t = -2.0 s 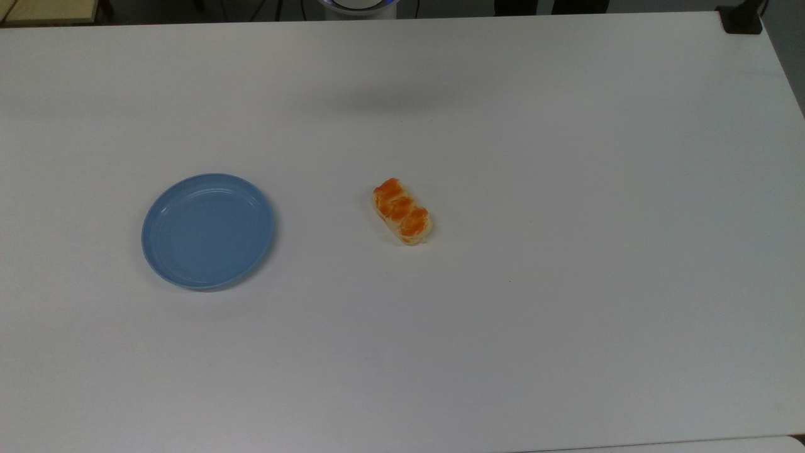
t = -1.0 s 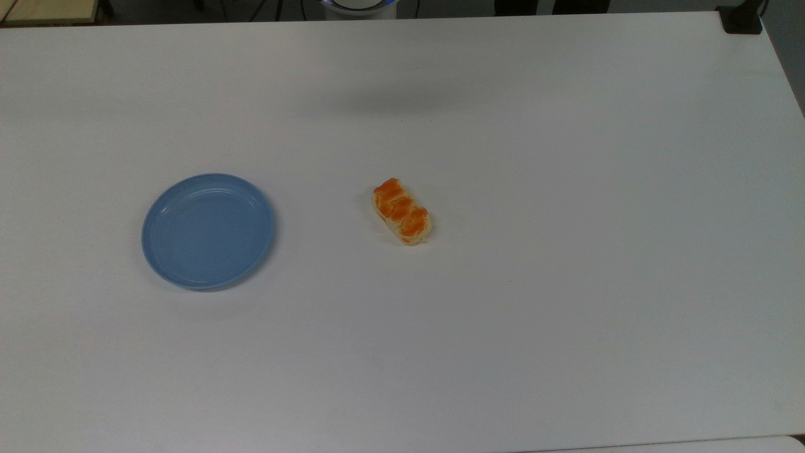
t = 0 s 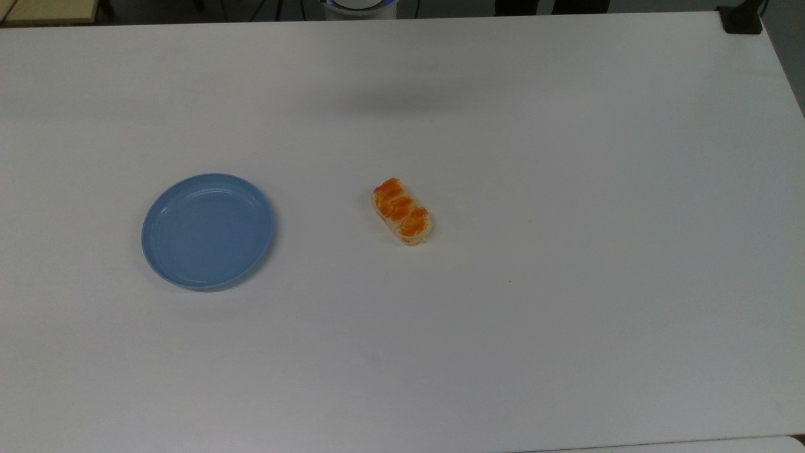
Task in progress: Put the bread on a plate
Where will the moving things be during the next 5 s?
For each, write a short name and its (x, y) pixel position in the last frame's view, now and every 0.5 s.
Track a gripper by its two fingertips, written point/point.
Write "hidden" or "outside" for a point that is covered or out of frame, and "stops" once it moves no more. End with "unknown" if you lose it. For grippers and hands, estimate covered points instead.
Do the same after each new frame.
gripper: (245, 0)/outside (246, 1)/outside (249, 5)/(323, 3) (271, 31)/(338, 9) (309, 100)/(366, 69) (358, 166)/(408, 133) (388, 202)/(437, 173) (401, 220)/(449, 194) (397, 225)/(443, 200) (387, 228)/(430, 205) (390, 229)/(419, 215)

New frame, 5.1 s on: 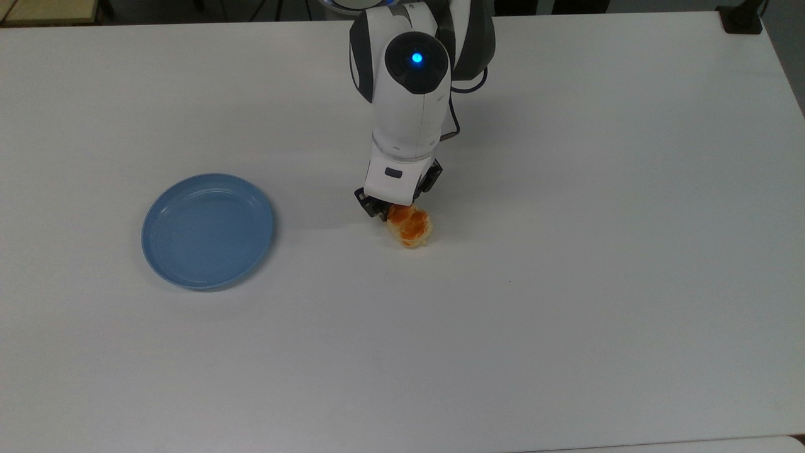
golden bread roll: (405, 215) (396, 205) (342, 160) (272, 97) (228, 120) (194, 166) (189, 195) (196, 215) (208, 220) stops
gripper: (393, 228)/(419, 216) (387, 219)/(413, 210) (327, 165)/(358, 159) (257, 89)/(292, 92) (218, 114)/(247, 121) (187, 154)/(213, 163) (190, 210)/(214, 220) (194, 211)/(222, 223) (181, 202)/(228, 224) (156, 145)/(212, 172) (210, 23)/(276, 45)

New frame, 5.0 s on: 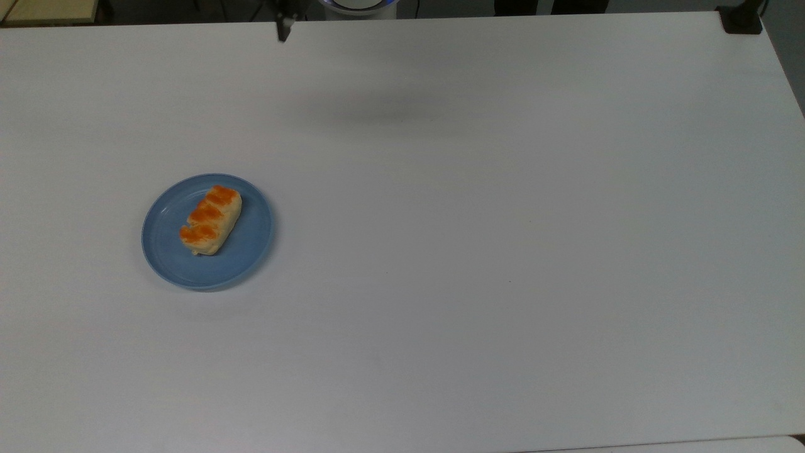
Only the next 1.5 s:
gripper: (214, 17)/(281, 39) outside/(302, 13) (221, 4)/(295, 16) (220, 3)/(293, 17)

